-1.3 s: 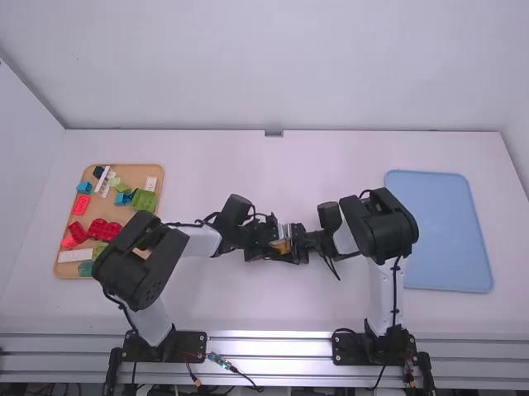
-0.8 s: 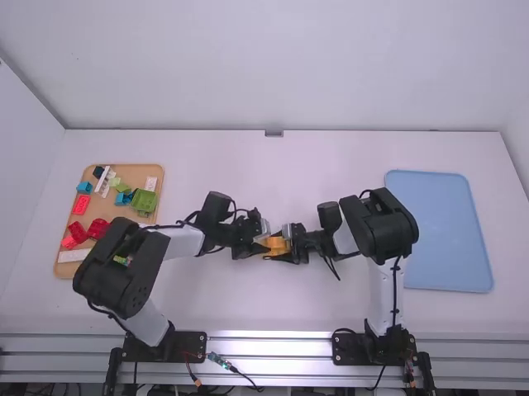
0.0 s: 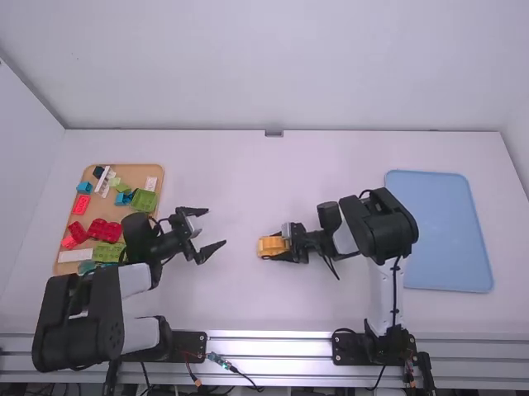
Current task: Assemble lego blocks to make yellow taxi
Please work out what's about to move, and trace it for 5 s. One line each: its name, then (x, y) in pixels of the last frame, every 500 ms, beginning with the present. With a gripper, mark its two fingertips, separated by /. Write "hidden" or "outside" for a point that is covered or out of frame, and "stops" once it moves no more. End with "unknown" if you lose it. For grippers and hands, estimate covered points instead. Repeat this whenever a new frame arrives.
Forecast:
yellow lego taxi: (274, 246) (289, 229) (364, 199) (417, 212) (420, 224) (417, 238) (417, 238) (417, 238) hidden (417, 238) (417, 238)
robot's left gripper: (210, 211)/(226, 240) (203, 216)/(222, 236) (204, 205)/(226, 222) (216, 203)/(241, 218) (215, 202)/(240, 217) (214, 203)/(239, 217) (214, 205)/(243, 217) (203, 199)/(235, 210) (173, 205)/(200, 209) (172, 236)/(186, 237) (173, 232)/(177, 232)
robot's right gripper: (271, 254)/(271, 240) (289, 236)/(292, 221) (357, 206)/(373, 200) (407, 216)/(426, 219) (407, 228)/(428, 232) (400, 232)/(433, 242) (393, 214)/(430, 222) (351, 211)/(388, 208) (364, 211)/(393, 212) (369, 224)/(384, 225) (373, 232)/(378, 232)

